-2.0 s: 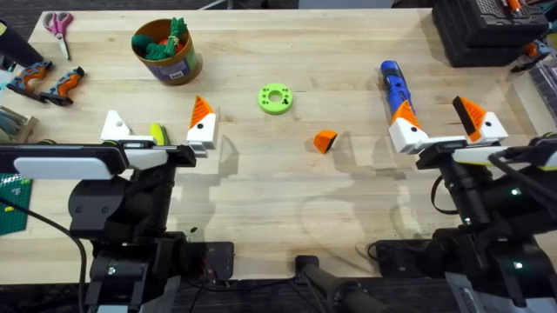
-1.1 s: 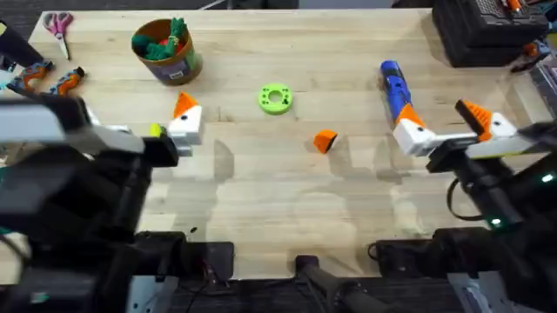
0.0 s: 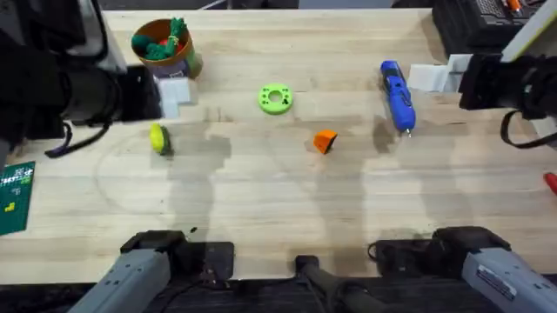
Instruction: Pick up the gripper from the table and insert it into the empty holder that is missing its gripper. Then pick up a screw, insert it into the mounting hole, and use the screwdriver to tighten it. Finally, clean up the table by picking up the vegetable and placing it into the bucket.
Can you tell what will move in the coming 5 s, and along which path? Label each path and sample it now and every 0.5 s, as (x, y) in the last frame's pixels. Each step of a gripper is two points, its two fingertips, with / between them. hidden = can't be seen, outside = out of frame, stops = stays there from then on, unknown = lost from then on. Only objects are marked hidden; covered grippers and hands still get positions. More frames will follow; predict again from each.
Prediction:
left gripper: (104, 94)/(193, 85) (111, 150)/(175, 123) (135, 150)/(185, 129) (138, 150)/(184, 130) (121, 108)/(191, 92) (103, 59)/(192, 44) (113, 62)/(202, 50) (143, 97)/(221, 94) (161, 107)/(238, 117) (172, 105)/(248, 122) (179, 108)/(252, 123)

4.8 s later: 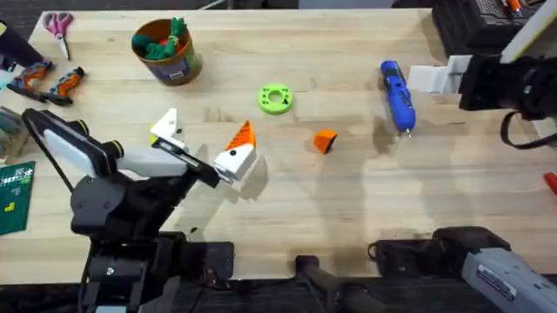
orange gripper finger piece: (326, 141) (326, 141) (326, 141) (326, 141) (326, 141) hidden (322, 143) (315, 133) (305, 121) (298, 113) (298, 122)
left gripper: (175, 108)/(249, 120) (184, 108)/(257, 128) (196, 109)/(266, 140) (204, 109)/(272, 150) (204, 109)/(272, 150) (204, 109)/(272, 150) (204, 109)/(272, 150) (210, 112)/(276, 158) (218, 116)/(280, 168) (224, 120)/(284, 176) (224, 120)/(284, 177)
right gripper: (412, 82)/(448, 69) (411, 82)/(448, 69) (398, 88)/(435, 76) (351, 114)/(385, 98) (310, 144)/(337, 121) (310, 153)/(333, 129) (318, 148)/(329, 135) (314, 135)/(322, 131) (308, 121)/(315, 123) (303, 111)/(309, 119) (306, 121)/(310, 129)

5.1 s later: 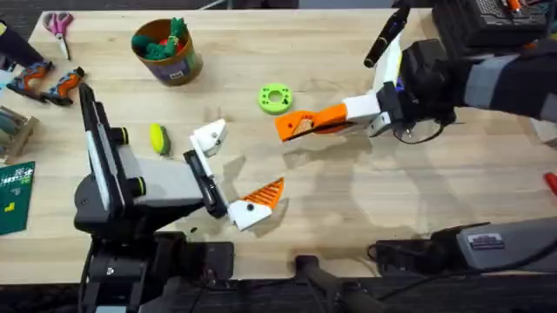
orange gripper finger piece: (298, 123) (277, 131) (255, 138) (251, 135) (246, 135) (241, 136) (233, 136) (226, 136) (219, 132) (215, 130) (224, 133)
left gripper: (225, 120)/(284, 177) (225, 120)/(284, 177) (225, 120)/(284, 177) (225, 120)/(284, 177) (225, 120)/(284, 177) (224, 120)/(284, 177) (224, 120)/(284, 175) (221, 119)/(282, 172) (214, 116)/(278, 165) (209, 113)/(275, 158) (238, 123)/(280, 170)
right gripper: (306, 123)/(311, 130) (285, 129)/(290, 137) (265, 135)/(270, 143) (261, 132)/(266, 140) (256, 131)/(262, 140) (251, 132)/(256, 140) (242, 133)/(248, 142) (235, 131)/(240, 140) (227, 126)/(233, 135) (221, 123)/(227, 132) (220, 115)/(236, 136)

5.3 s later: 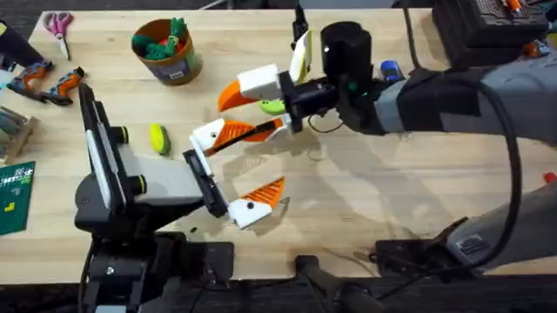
right gripper: (219, 110)/(242, 139) (269, 98)/(285, 120) (289, 87)/(319, 92) (282, 98)/(309, 94) (275, 109)/(299, 95) (270, 117)/(291, 97) (273, 115)/(291, 97) (276, 113)/(290, 98) (278, 111)/(290, 98) (278, 110)/(290, 98) (281, 107)/(288, 100)

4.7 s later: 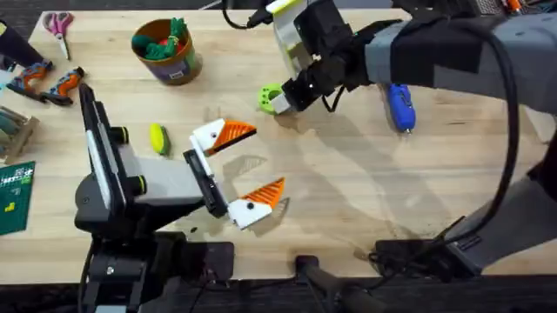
small black screw: hidden hidden hidden (282, 94) (276, 66) hidden hidden hidden hidden hidden hidden
right gripper: (278, 110)/(290, 98) (283, 105)/(287, 101) (283, 103)/(287, 99) (281, 94)/(284, 90) (274, 64)/(277, 60) (235, 89)/(239, 86) (219, 112)/(222, 109) (210, 131)/(213, 128) (209, 136)/(212, 133) stops

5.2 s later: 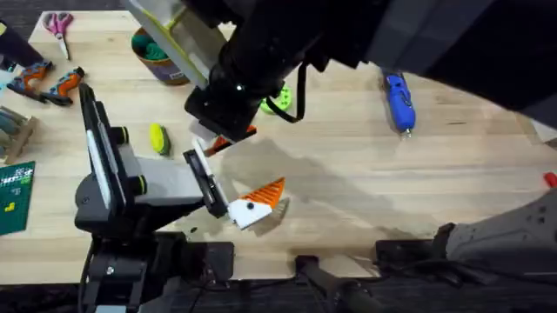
orange gripper finger piece: (229, 136) (229, 136) (229, 136) (229, 136) (229, 136) (229, 136) (230, 137) (235, 145) (243, 157) stops
small black screw: hidden hidden hidden hidden hidden hidden (215, 135) (219, 144) (226, 158) stops
left gripper: (256, 130)/(285, 177) (256, 130)/(285, 177) (256, 130)/(285, 177) (256, 131)/(285, 177) (257, 131)/(285, 177) (257, 131)/(285, 178) (258, 132)/(285, 178) (262, 140)/(279, 169) (269, 152)/(271, 156) stops
right gripper: (211, 136)/(214, 133) (208, 136)/(211, 132) (210, 136)/(214, 133) (211, 137)/(214, 133) (210, 139)/(217, 133) (199, 149)/(225, 125) (191, 145)/(234, 110) (198, 128)/(244, 94) (238, 104)/(286, 72) (310, 85)/(363, 65) (376, 87)/(431, 83)

